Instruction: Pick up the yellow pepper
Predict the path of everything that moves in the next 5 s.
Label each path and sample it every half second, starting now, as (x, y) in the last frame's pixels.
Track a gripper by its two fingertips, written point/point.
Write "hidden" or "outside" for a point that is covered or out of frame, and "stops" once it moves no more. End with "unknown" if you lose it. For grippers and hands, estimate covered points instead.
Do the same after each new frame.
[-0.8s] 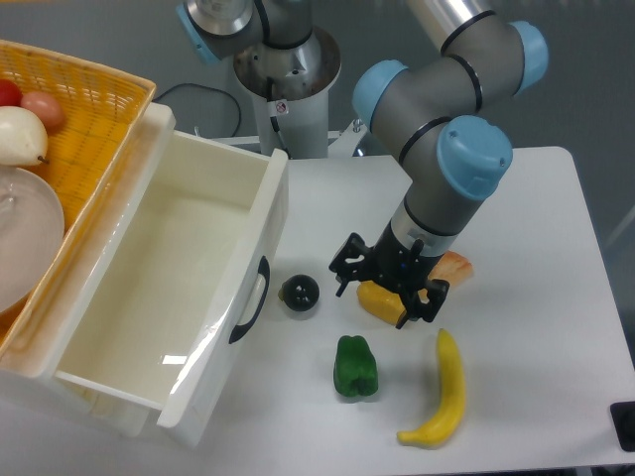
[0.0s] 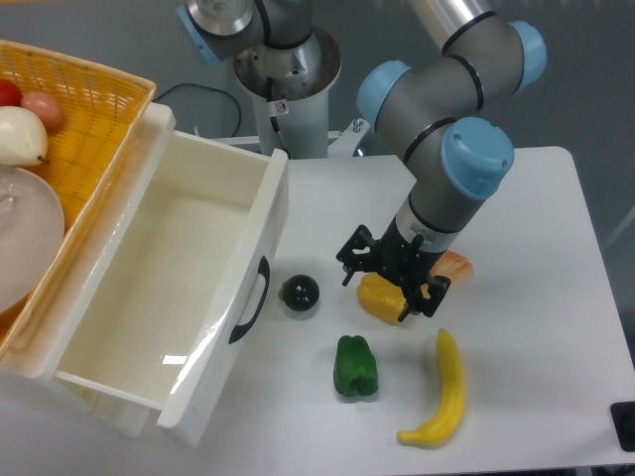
gripper: (399, 315)/(348, 282) (404, 323)/(355, 292) (414, 322)/(370, 285) (407, 328)/(379, 281) (406, 327)/(396, 276) (395, 326)/(390, 277) (395, 322)/(392, 273) (393, 318)/(390, 270) (393, 316)/(389, 275) (394, 309)/(391, 293) (408, 302)/(403, 285)

